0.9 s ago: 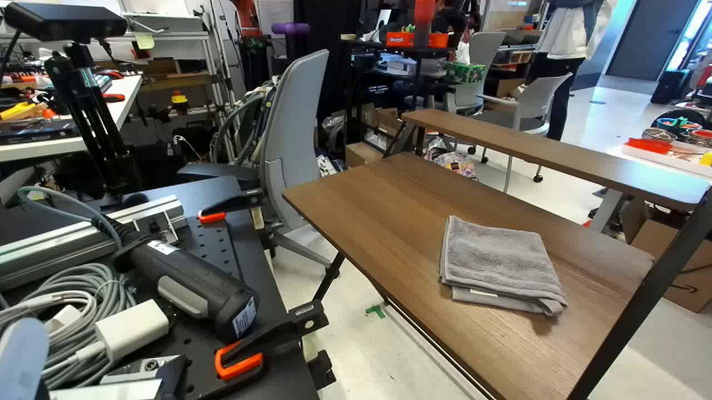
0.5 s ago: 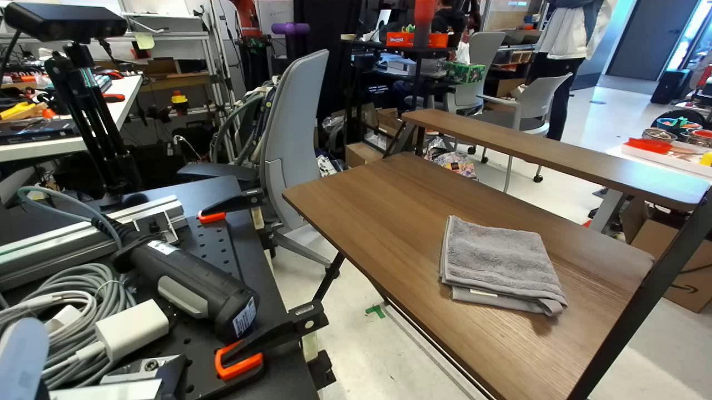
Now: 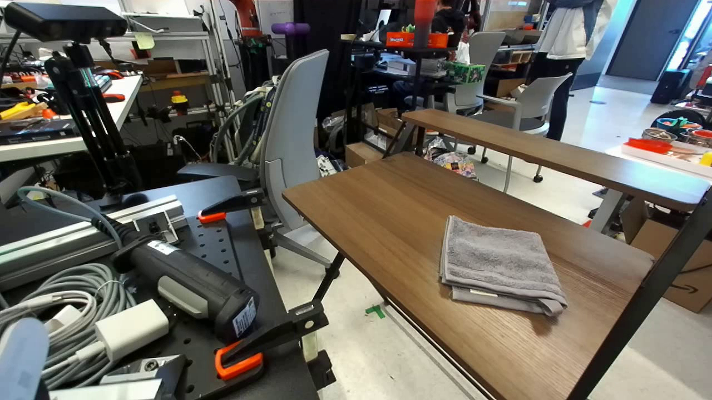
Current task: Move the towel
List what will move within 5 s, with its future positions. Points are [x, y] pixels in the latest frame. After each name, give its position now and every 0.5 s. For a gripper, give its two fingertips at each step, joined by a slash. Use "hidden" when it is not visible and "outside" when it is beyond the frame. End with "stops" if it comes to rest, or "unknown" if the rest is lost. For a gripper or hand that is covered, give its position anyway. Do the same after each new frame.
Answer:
folded grey towel: [501, 264] [501, 264] [501, 264] [501, 264] [501, 264] [501, 264] [501, 264] [489, 258] [471, 247] [452, 236] [407, 216]
gripper: outside outside [434, 69]/[429, 51] [493, 165]/[483, 138] [521, 220]/[509, 191] [522, 218]/[510, 189] [506, 249]/[495, 219] [496, 272]/[484, 241] [478, 274]/[466, 245] [444, 254]/[432, 231] [398, 234]/[389, 217]

